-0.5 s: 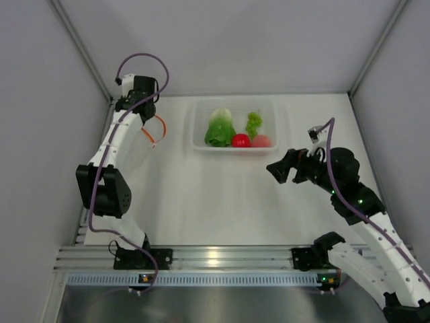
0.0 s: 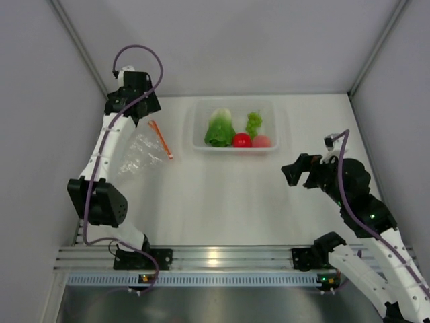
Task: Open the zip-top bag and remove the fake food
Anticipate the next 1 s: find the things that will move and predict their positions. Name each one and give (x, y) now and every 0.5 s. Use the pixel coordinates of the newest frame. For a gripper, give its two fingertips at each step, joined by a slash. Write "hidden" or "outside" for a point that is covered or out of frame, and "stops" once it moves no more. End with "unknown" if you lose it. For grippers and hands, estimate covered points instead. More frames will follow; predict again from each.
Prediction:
robot's left gripper: (126, 117)/(150, 108) (113, 155)/(140, 147) (103, 180)/(131, 175)
robot's right gripper: (283, 167)/(305, 165) (306, 155)/(334, 155) (314, 165)/(343, 164)

